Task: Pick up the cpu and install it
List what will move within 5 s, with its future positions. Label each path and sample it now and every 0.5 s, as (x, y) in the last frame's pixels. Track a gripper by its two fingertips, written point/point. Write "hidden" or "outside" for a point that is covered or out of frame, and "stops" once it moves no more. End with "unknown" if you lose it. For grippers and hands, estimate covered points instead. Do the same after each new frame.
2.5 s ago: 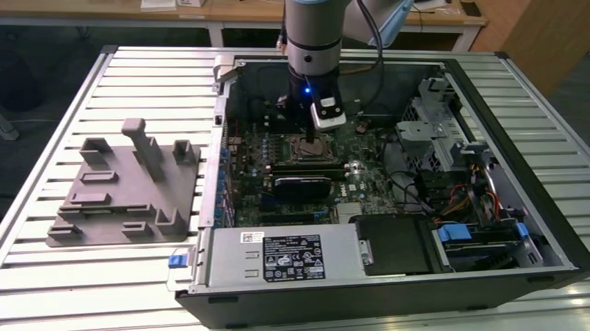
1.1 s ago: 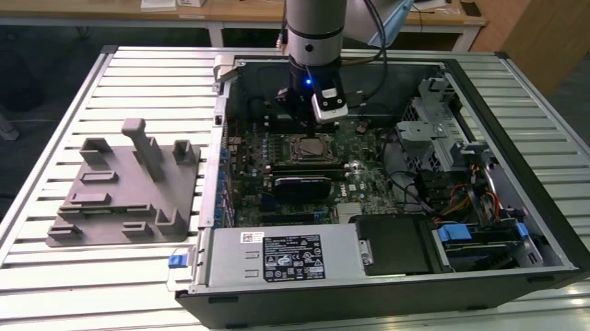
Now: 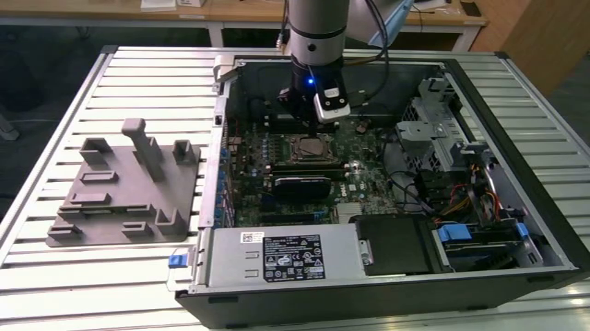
gripper: (313, 137)/(313, 137) (313, 136)/(313, 136) (313, 136)/(313, 136) (313, 136)/(313, 136) (313, 138)/(313, 138) (314, 140)/(313, 140) (314, 143)/(314, 143) (314, 145)/(314, 145) (315, 147)/(314, 147) stops

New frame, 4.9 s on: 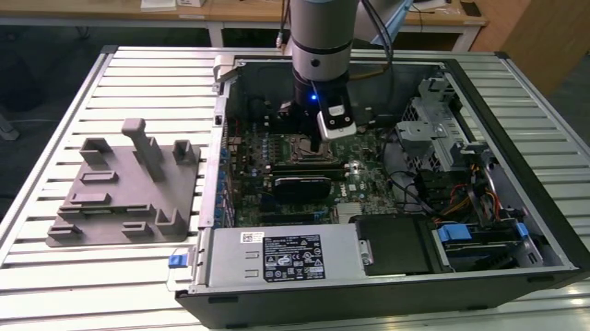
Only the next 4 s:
gripper: (315, 151)/(315, 151) (315, 154)/(315, 153) (315, 154)/(314, 154) (312, 156)/(312, 156) (304, 159)/(304, 159) (301, 161)/(301, 161) stops

